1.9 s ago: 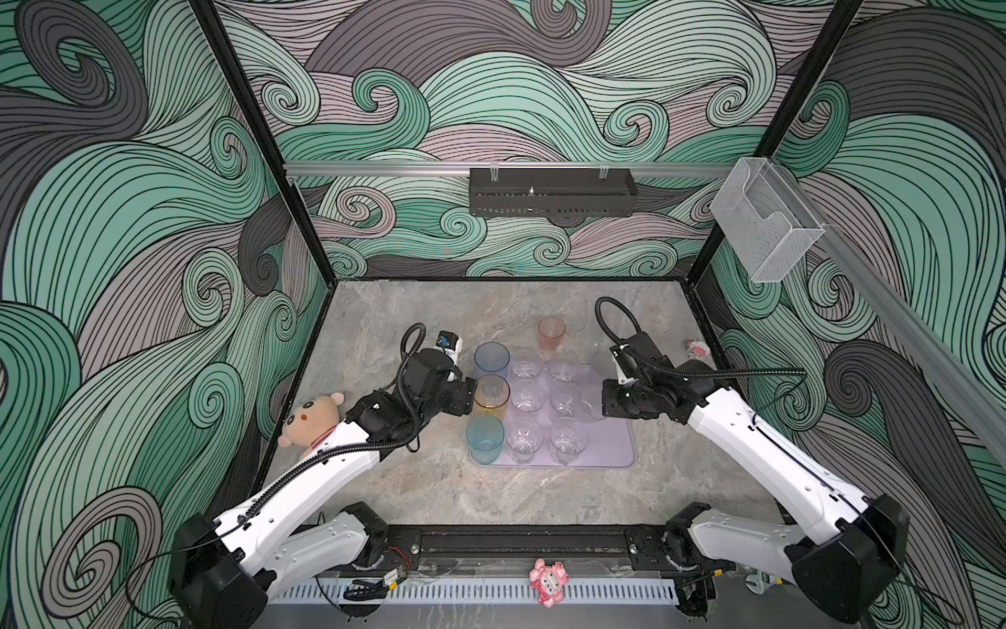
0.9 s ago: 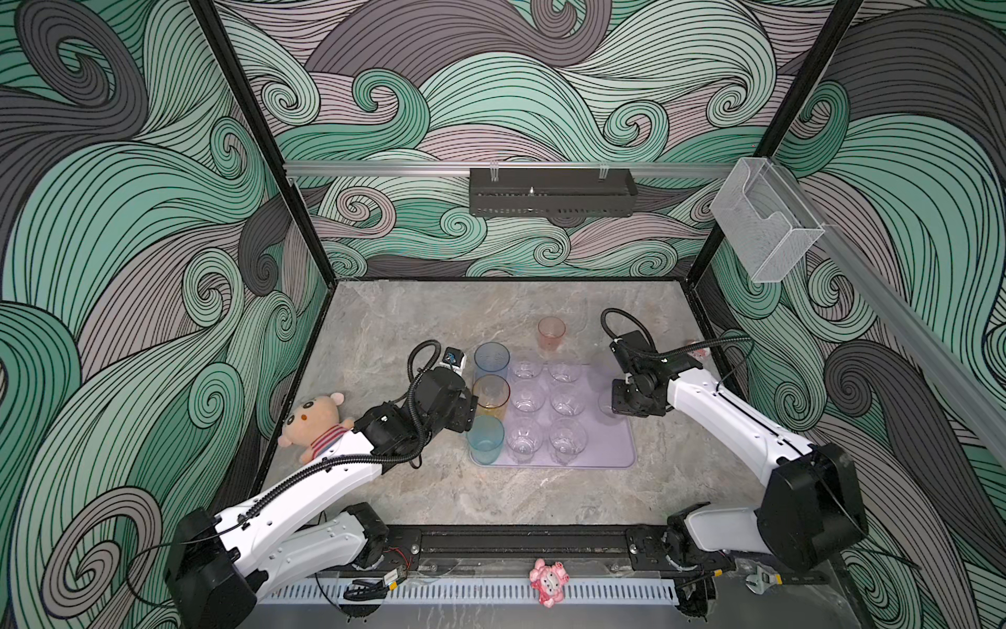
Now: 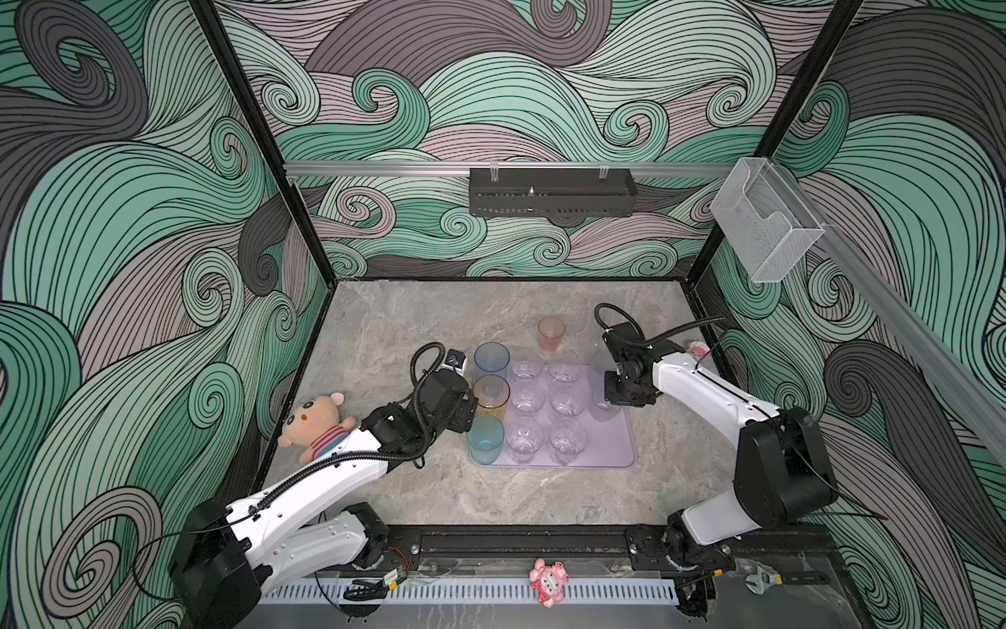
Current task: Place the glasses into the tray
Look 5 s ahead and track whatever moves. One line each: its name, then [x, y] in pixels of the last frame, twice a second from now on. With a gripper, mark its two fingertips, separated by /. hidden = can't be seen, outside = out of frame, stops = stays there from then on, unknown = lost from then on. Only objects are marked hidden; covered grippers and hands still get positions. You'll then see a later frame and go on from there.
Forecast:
pink glass: [550, 332] [550, 332] [550, 332] [548, 333] [551, 337] [573, 356] [594, 374] [627, 417] [633, 432] [635, 439] [630, 442]
robot's left gripper: [442, 390]/[473, 400] [431, 382]/[463, 388] [423, 386]/[452, 382] [424, 389]/[453, 384] [427, 386]/[454, 380] [423, 377]/[451, 373] [438, 383]/[468, 383] [447, 396]/[477, 400] stops
robot's right gripper: [616, 398]/[626, 399] [594, 346]/[612, 349] [560, 325]/[576, 330] [555, 333]/[565, 336] [560, 329]/[561, 330] [566, 315]/[567, 315] [605, 377]/[607, 378] [643, 420]/[645, 420] [648, 439]/[650, 439] [649, 446]/[650, 447] [646, 451]/[647, 452]

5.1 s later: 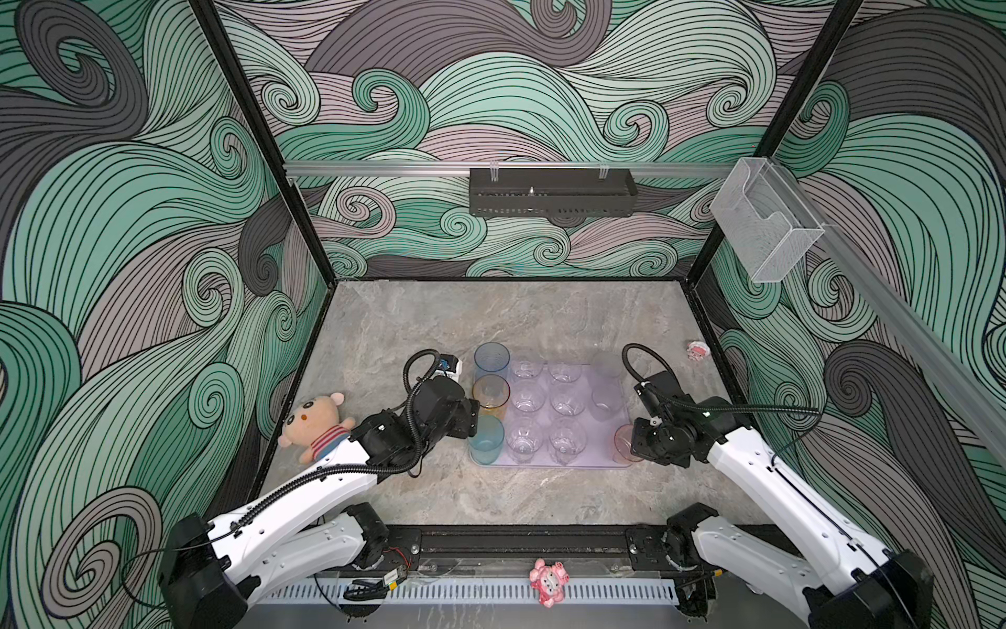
robot's left gripper: [448, 400]/[479, 405] [444, 398]/[476, 403] [443, 398]/[474, 403] [394, 357]/[432, 357] [349, 363]/[382, 351] [348, 370]/[380, 359] [357, 362]/[389, 355] [359, 365]/[390, 360] stops
robot's right gripper: [642, 450]/[644, 450] [633, 450]/[635, 451] [626, 446]/[639, 449] [665, 357]/[697, 373] [664, 362]/[697, 372] [653, 363]/[684, 371] [652, 360]/[684, 368] [635, 360]/[673, 366] stops

